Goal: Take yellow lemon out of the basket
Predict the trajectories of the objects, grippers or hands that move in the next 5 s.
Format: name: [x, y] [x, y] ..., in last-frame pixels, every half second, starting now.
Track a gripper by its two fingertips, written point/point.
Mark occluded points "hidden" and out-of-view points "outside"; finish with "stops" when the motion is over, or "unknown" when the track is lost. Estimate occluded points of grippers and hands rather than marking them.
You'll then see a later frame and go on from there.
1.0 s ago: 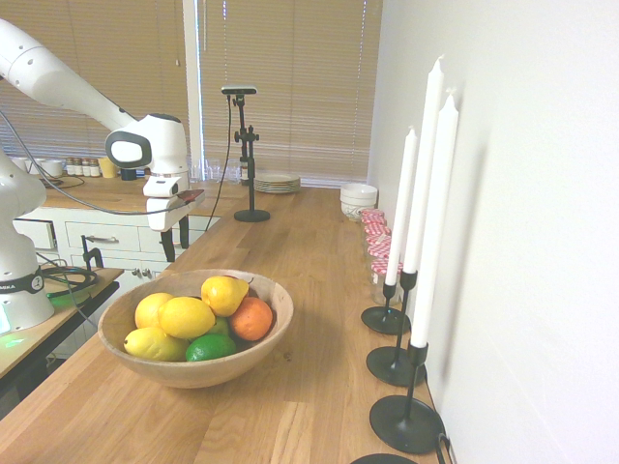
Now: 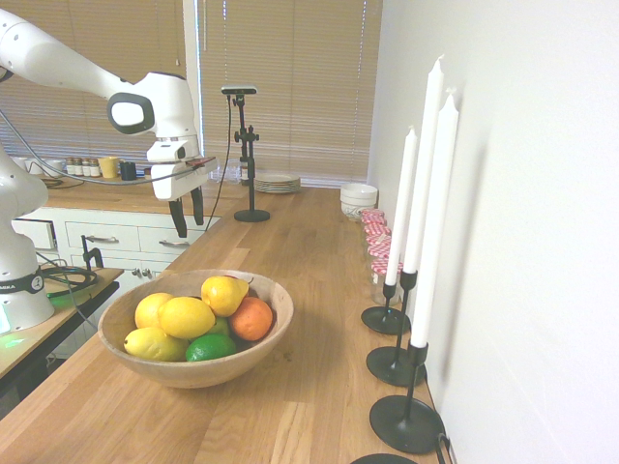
yellow lemon: [186, 317] [186, 317] [186, 317] [186, 317] [186, 317] [188, 318] [189, 318] [187, 321] [190, 289] [221, 195] [261, 183]
robot gripper with black fingers: [183, 237]/[200, 224] [167, 233]/[192, 219] [154, 249]/[180, 232] [143, 287]/[171, 264] [149, 321]/[175, 293] [168, 329]/[188, 300] [187, 338]/[201, 308] [182, 346]/[198, 314] [185, 315]/[201, 285] [221, 214]/[229, 195] [263, 197]/[265, 187]

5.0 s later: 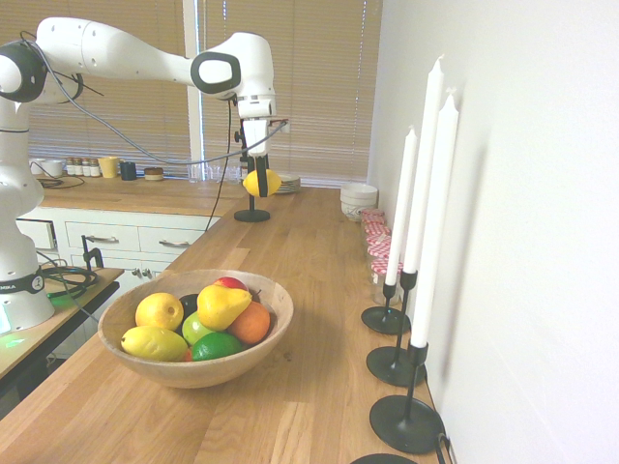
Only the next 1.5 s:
yellow lemon: [261, 183] [261, 232] [260, 242] [259, 253]
robot gripper with black fingers: [263, 197]/[265, 187] [260, 246]/[265, 233] [259, 256]/[265, 241] [257, 266]/[264, 250]

